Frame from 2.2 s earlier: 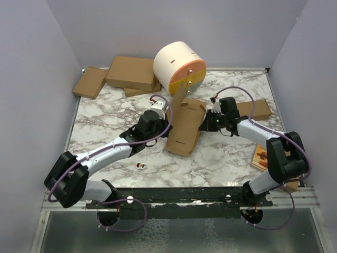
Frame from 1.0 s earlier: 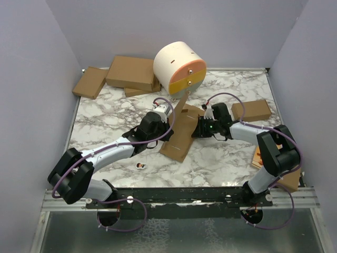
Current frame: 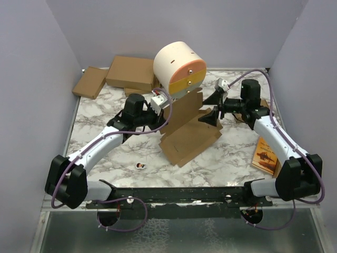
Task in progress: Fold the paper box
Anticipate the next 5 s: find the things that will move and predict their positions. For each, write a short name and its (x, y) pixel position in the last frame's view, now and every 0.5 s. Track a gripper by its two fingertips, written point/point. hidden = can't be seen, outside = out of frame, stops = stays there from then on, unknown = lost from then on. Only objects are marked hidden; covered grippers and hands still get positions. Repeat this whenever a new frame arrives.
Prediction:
brown cardboard box blank: (188, 129) (187, 131) (187, 131) (185, 132) (182, 133) (180, 134) (177, 133) (176, 133) (175, 128) (174, 117) (172, 121)
robot's left gripper: (168, 122)/(168, 122) (166, 120)/(166, 120) (167, 122)/(167, 122) (164, 119)/(167, 125) (163, 114)/(166, 122) (166, 118)/(166, 118) (161, 118)/(161, 118) (161, 119)/(161, 119) (161, 118)/(161, 118) (162, 108)/(162, 108) (162, 114)/(162, 114)
robot's right gripper: (199, 119)/(203, 103) (207, 108)/(210, 92) (202, 105)/(202, 96) (201, 106)/(201, 105) (201, 107)/(201, 106) (202, 110)/(201, 104) (209, 125)/(210, 112) (203, 127)/(204, 123) (202, 122)/(203, 122) (200, 108)/(200, 107) (196, 116)/(197, 115)

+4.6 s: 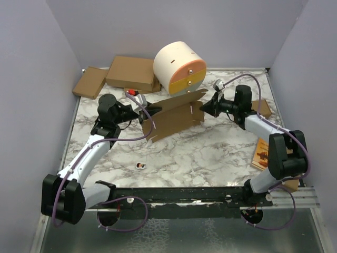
brown cardboard box blank: (173, 115) (172, 123) (172, 130) (173, 134) (174, 139) (174, 140) (175, 139) (175, 123) (175, 111) (175, 118) (176, 122)
robot's left gripper: (162, 108)/(162, 108) (162, 115)/(162, 115) (164, 123)/(164, 123) (164, 124)/(164, 124) (163, 124)/(163, 124) (162, 124)/(162, 124) (162, 123)/(162, 123) (161, 111)/(161, 111) (165, 108)/(165, 108) (165, 114)/(165, 114) (165, 115)/(165, 115)
robot's right gripper: (200, 108)/(200, 107) (196, 117)/(196, 116) (195, 121)/(196, 120) (193, 125)/(194, 123) (194, 126)/(195, 123) (203, 121)/(204, 118) (199, 129)/(201, 128) (200, 116)/(200, 115) (198, 105)/(199, 105) (199, 109)/(199, 108) (199, 112)/(200, 111)

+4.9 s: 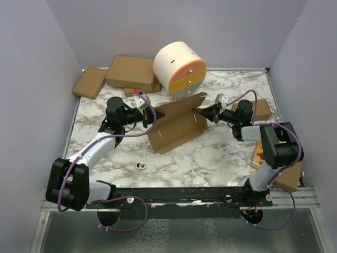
brown cardboard box blank: (177, 123) (173, 116) (170, 116) (170, 122) stops
robot's left gripper: (165, 114)/(165, 114) (165, 105)/(165, 105) (161, 105)/(161, 105) (161, 117)/(161, 117) (162, 122)/(162, 122) stops
robot's right gripper: (199, 112)/(200, 110) (199, 103)/(200, 103) (191, 111)/(191, 109) (194, 115)/(194, 114) (194, 123)/(195, 120) (193, 119)/(195, 114) (208, 108)/(210, 102) (198, 108)/(199, 107) (193, 119)/(194, 116) (192, 122)/(192, 118) (191, 124)/(192, 121)

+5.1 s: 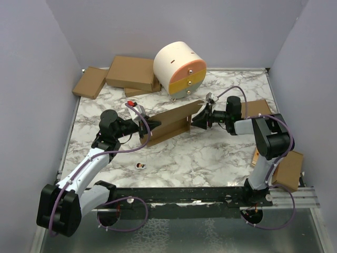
brown cardboard box blank: (170, 123) (169, 122) (168, 122) (167, 121) (167, 121) (166, 120) (166, 120) (166, 120) (175, 124) (180, 130) (181, 131)
robot's left gripper: (161, 123)/(161, 123) (162, 123)/(162, 123) (162, 122)/(162, 122) (160, 121)/(160, 121) (159, 119)/(159, 119) (159, 119)/(159, 119) (159, 118)/(159, 118) (157, 115)/(158, 116) (148, 114)/(156, 119) (136, 113)/(150, 117) (135, 114)/(150, 119)
robot's right gripper: (191, 124)/(192, 120) (188, 123)/(190, 118) (188, 121)/(189, 117) (186, 118)/(188, 113) (185, 117)/(187, 112) (184, 117)/(185, 113) (184, 115)/(185, 113) (184, 114)/(185, 113) (189, 112)/(189, 111) (200, 123)/(200, 122) (202, 129)/(204, 127)

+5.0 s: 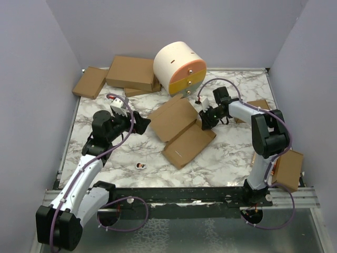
brown cardboard box blank: (181, 131) (184, 136) (184, 136) (185, 137) (186, 137) (185, 136) (184, 129) (182, 122) (181, 114) stops
robot's left gripper: (135, 114)/(150, 119) (134, 115)/(149, 121) (133, 118)/(148, 124) (133, 118)/(148, 124) (133, 118)/(148, 124) (134, 119)/(148, 124) (143, 138)/(146, 138) (145, 134)/(150, 133) (145, 120)/(145, 120) (159, 127)/(159, 127) (161, 126)/(161, 126)
robot's right gripper: (203, 129)/(204, 127) (206, 129)/(207, 128) (208, 130)/(210, 126) (211, 131)/(212, 130) (209, 129)/(210, 128) (209, 128)/(209, 127) (207, 129)/(207, 128) (205, 127)/(205, 126) (206, 113)/(207, 113) stops

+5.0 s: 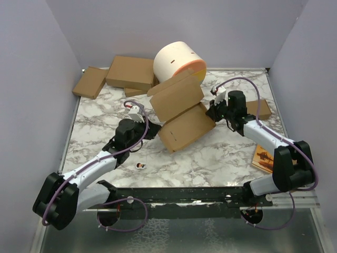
robot's left gripper: (161, 126)/(161, 126) (166, 128)/(166, 128) (166, 124)/(168, 124) (166, 121)/(168, 121) (167, 116)/(170, 116) (162, 125)/(166, 126) (171, 151)/(171, 151) (174, 151)/(175, 151) (174, 148)/(174, 148) (174, 155)/(174, 155) (174, 144)/(174, 144)

